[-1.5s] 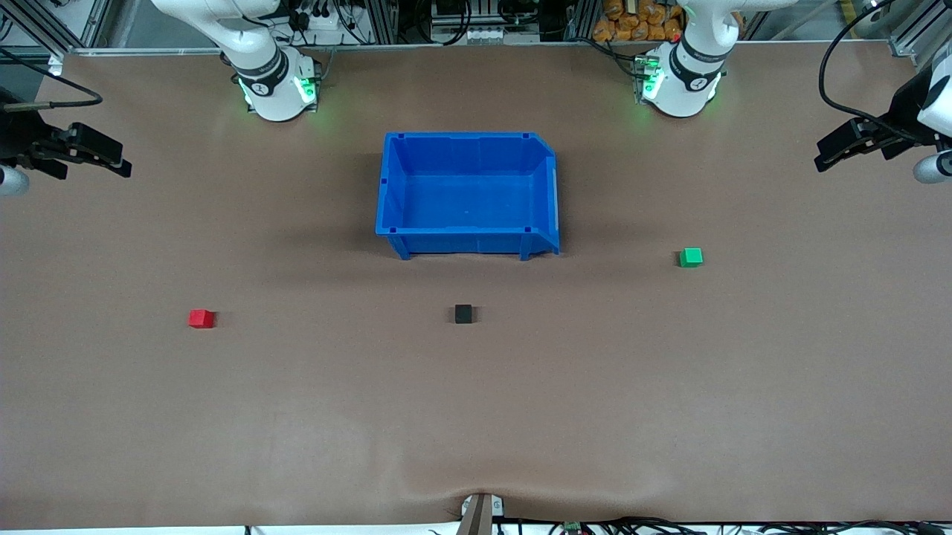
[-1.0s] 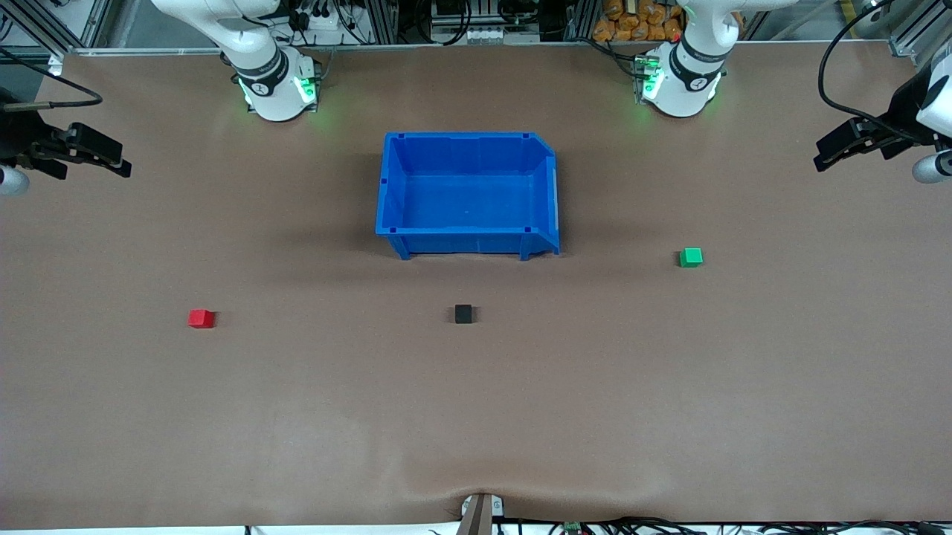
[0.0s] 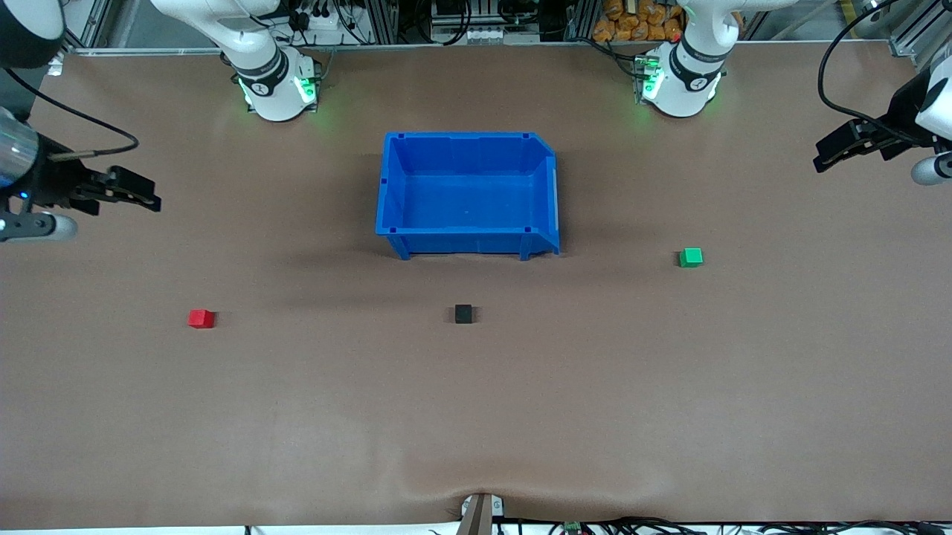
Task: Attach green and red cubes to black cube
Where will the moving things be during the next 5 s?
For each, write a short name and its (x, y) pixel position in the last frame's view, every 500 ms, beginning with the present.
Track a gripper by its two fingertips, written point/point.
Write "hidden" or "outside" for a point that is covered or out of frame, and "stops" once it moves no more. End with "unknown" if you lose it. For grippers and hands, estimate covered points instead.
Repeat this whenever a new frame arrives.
robot's left gripper: (823, 171)/(886, 158) (811, 173)/(873, 161) (782, 204)/(838, 194) (735, 245)/(782, 237) (715, 260)/(758, 250) (697, 270)/(737, 260) (689, 268)/(727, 260) (680, 266)/(716, 258) (679, 264)/(709, 258) (683, 263)/(702, 259) (687, 267)/(703, 264)
robot's right gripper: (101, 209)/(158, 205) (135, 233)/(190, 226) (179, 268)/(231, 260) (159, 293)/(205, 292) (153, 315)/(198, 311) (161, 330)/(203, 325) (168, 330)/(208, 324) (176, 328)/(215, 322) (190, 323)/(220, 318) (197, 323)/(212, 320) (193, 327)/(208, 321)

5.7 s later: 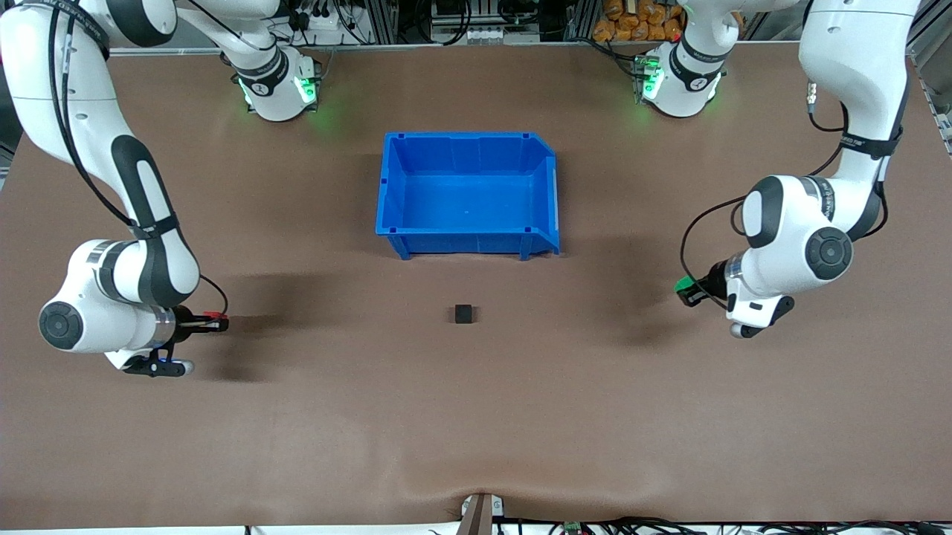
red cube: (214, 320) (273, 320) (323, 317) (359, 317) (394, 323) (413, 327) (417, 328) (427, 326) (437, 324) (443, 322) (445, 321)
green cube: (686, 287) (625, 305) (568, 318) (530, 329) (505, 327) (488, 320) (478, 317) stops
robot's left gripper: (684, 296)/(697, 287) (628, 314)/(637, 300) (569, 326)/(575, 310) (533, 339)/(534, 322) (504, 333)/(503, 316) (495, 327)/(493, 311) (482, 321)/(481, 305) (482, 321)/(481, 305) (482, 326)/(480, 300) (491, 333)/(490, 293) (548, 335)/(549, 289)
robot's right gripper: (211, 323)/(227, 324) (275, 319)/(288, 328) (324, 310)/(332, 325) (358, 310)/(362, 327) (403, 316)/(404, 333) (414, 321)/(415, 338) (418, 320)/(419, 337) (422, 319)/(422, 335) (440, 318)/(439, 334) (444, 318)/(443, 335) (448, 314)/(447, 333)

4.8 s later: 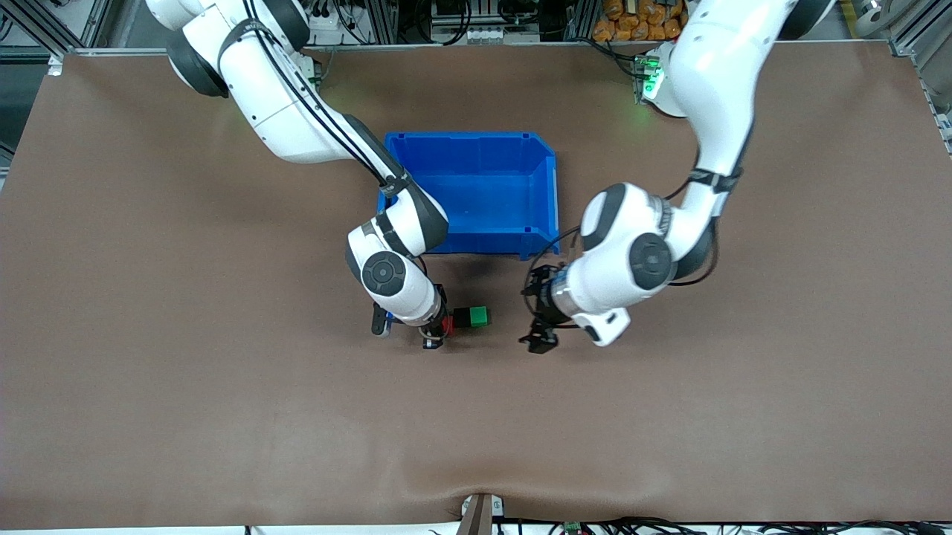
robot's left gripper: (524, 336)/(526, 292) (585, 330)/(590, 282) (665, 305)/(680, 258) (728, 265)/(756, 222) (775, 220)/(816, 187) (789, 196)/(845, 179) (784, 163)/(842, 154) (780, 148)/(838, 139) (786, 154)/(844, 145) (797, 183)/(856, 171) (797, 187)/(858, 177)
robot's right gripper: (447, 317)/(445, 334) (450, 302)/(448, 337) (419, 301)/(419, 341) (344, 294)/(360, 334) (257, 287)/(290, 317) (168, 291)/(211, 302) (107, 289)/(162, 282) (62, 245)/(125, 235) (55, 192)/(115, 191) (56, 171)/(115, 172) (72, 181)/(127, 181)

